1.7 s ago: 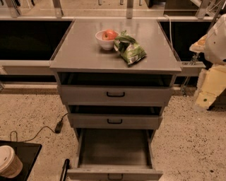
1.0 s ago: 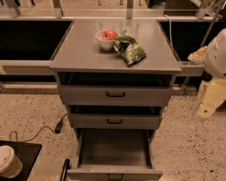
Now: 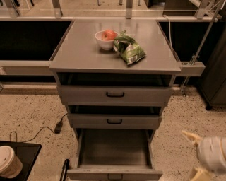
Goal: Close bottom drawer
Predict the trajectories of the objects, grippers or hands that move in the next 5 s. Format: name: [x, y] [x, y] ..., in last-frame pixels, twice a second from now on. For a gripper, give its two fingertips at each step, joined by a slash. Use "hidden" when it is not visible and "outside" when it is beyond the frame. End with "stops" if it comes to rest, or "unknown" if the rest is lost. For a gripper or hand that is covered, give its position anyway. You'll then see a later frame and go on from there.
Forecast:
robot gripper: [182, 132]/[187, 180] [175, 144]/[177, 180] [167, 155]/[168, 180] [160, 165]/[159, 180] [162, 171]/[161, 180] outside outside [215, 173]/[216, 180] [221, 168]/[222, 180] [221, 168]/[222, 180] [219, 171]/[220, 180]

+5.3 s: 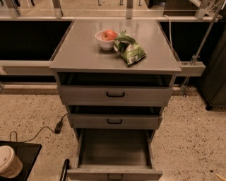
gray drawer with black handle: [115, 156] [115, 156] [115, 156] [115, 156] [115, 156] [115, 156] [115, 156] [115, 156] [115, 156] [115, 150] [115, 142]
robot gripper: [216, 174]/[217, 180] [188, 176]/[187, 180] outside outside outside outside outside outside outside [136, 173]/[128, 180] [133, 164]/[125, 180]

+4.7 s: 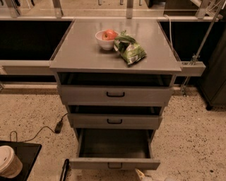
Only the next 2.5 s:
gray drawer with black handle: [115, 147] [115, 140] [115, 135] [115, 132] [115, 129] [115, 127]
robot gripper: [136, 169]/[127, 180] [132, 162]/[124, 180] [131, 157]/[121, 180] [130, 152]/[119, 176] [130, 143]/[119, 165] [130, 138]/[119, 158]

